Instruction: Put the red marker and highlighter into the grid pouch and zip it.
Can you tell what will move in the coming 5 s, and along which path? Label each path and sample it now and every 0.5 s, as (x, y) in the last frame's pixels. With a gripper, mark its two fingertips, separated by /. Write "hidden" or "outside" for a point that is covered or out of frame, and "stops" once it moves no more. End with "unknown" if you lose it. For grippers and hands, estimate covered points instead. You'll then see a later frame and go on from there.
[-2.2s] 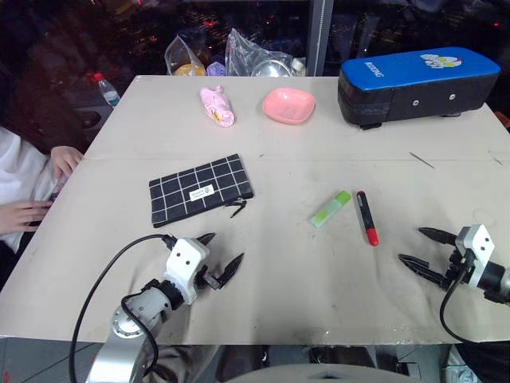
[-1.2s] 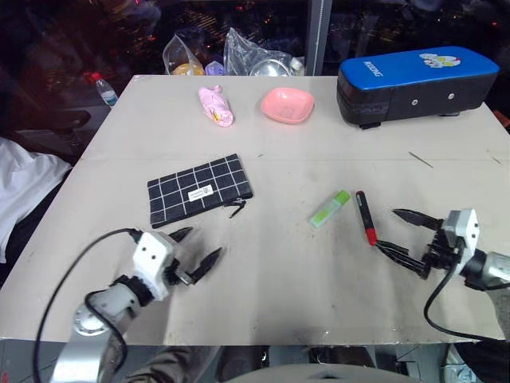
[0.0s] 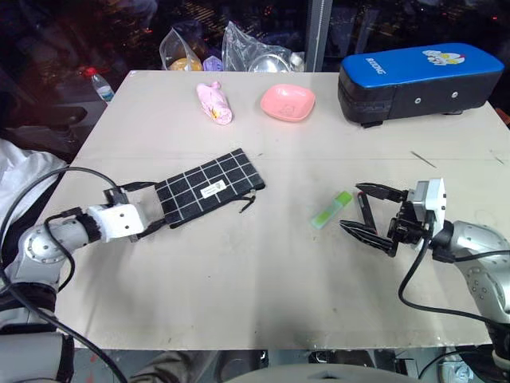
black grid pouch: (210, 188) (221, 185) (227, 176) (247, 164) (284, 160) (304, 168) (302, 170) (301, 171) (298, 169) (295, 167) (292, 164)
left gripper: (158, 184)/(175, 217) (199, 188)/(208, 220) (211, 190)/(217, 206) (228, 185)/(231, 188) (255, 180)/(258, 183) (273, 189)/(275, 192) (272, 192)/(274, 196) (270, 194)/(273, 197) (270, 191)/(272, 195) (265, 183)/(268, 186) (260, 175)/(263, 177)
right gripper: (339, 222)/(355, 185) (343, 226)/(359, 192) (345, 226)/(362, 193) (340, 215)/(360, 185) (330, 190)/(353, 167) (328, 172)/(346, 156) (333, 165)/(344, 157) (336, 163)/(339, 159) (328, 165)/(331, 162) (317, 168)/(320, 165) (308, 172)/(311, 169)

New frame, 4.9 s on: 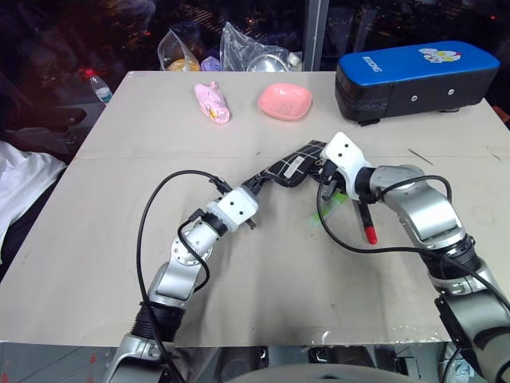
black grid pouch: (293, 165) (288, 163) (285, 164) (285, 166) (287, 166) (293, 164) (302, 166) (311, 167) (317, 163) (313, 163) (309, 164)
left gripper: (261, 176)/(264, 179) (254, 166)/(258, 168) (250, 156)/(254, 157) (250, 154)/(254, 156) (251, 153)/(255, 155) (254, 153)/(258, 155) (261, 159)/(265, 161) (269, 165)/(272, 167) (271, 167)/(274, 169) stops
right gripper: (309, 171)/(312, 168) (305, 174)/(308, 172) (295, 176)/(298, 174) (282, 182)/(284, 180) (274, 190)/(276, 186) (260, 172)/(262, 169) (265, 173)/(267, 170) (277, 176)/(281, 170) (316, 188)/(327, 168) (310, 173)/(319, 151) (297, 183)/(303, 147)

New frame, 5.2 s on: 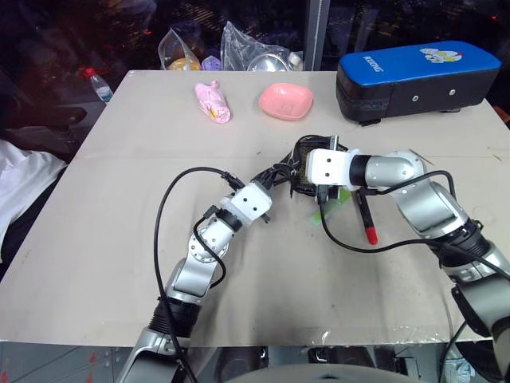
black grid pouch: (307, 164) (308, 159) (310, 153) (317, 158) (324, 162) (325, 163) (312, 155) (300, 147) (302, 147) stops
red and black marker: (367, 217) (367, 217) (367, 217) (357, 195) (348, 173) (328, 163) (309, 159) (290, 155) (292, 155) stops
green highlighter: (331, 208) (331, 208) (331, 208) (327, 209) (323, 210) (321, 211) (321, 211) (321, 211) (333, 191) (348, 166) (363, 141)
left gripper: (273, 168)/(276, 170) (271, 168)/(274, 171) (269, 169)/(273, 172) (276, 169)/(279, 172) (283, 169)/(285, 172) (284, 168)/(287, 171) (272, 162)/(275, 165) (259, 156)/(262, 158) (262, 157)/(265, 159) (264, 160)/(268, 162) (267, 163)/(270, 165)
right gripper: (292, 187)/(296, 145) (321, 206)/(337, 181) (355, 227)/(376, 220) (351, 201)/(363, 194) (346, 175)/(350, 167) (332, 166)/(334, 159) (320, 185)/(333, 176) (308, 203)/(333, 194) (325, 186)/(341, 180) (342, 166)/(353, 159) (359, 147)/(364, 138)

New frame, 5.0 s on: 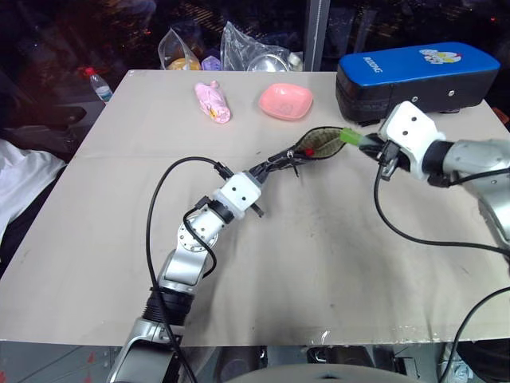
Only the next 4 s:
black grid pouch: (305, 149) (327, 156) (331, 160) (333, 160) (334, 160) (334, 159) (333, 158) (333, 160) (332, 163)
red and black marker: (294, 156) (311, 163) hidden hidden hidden hidden hidden hidden hidden
green highlighter: (363, 141) (345, 147) hidden (334, 165) hidden hidden hidden hidden hidden
left gripper: (267, 163)/(270, 165) (280, 163)/(283, 166) (288, 164)/(290, 168) (289, 166)/(292, 169) (290, 166)/(293, 169) (291, 167)/(293, 170) stops
right gripper: (359, 147)/(364, 138) (344, 152)/(344, 142) (311, 164)/(311, 156) (347, 156)/(351, 152) (314, 167)/(325, 157) (298, 170)/(309, 160) (315, 163)/(318, 160) (354, 161)/(356, 157) (386, 159)/(387, 155)

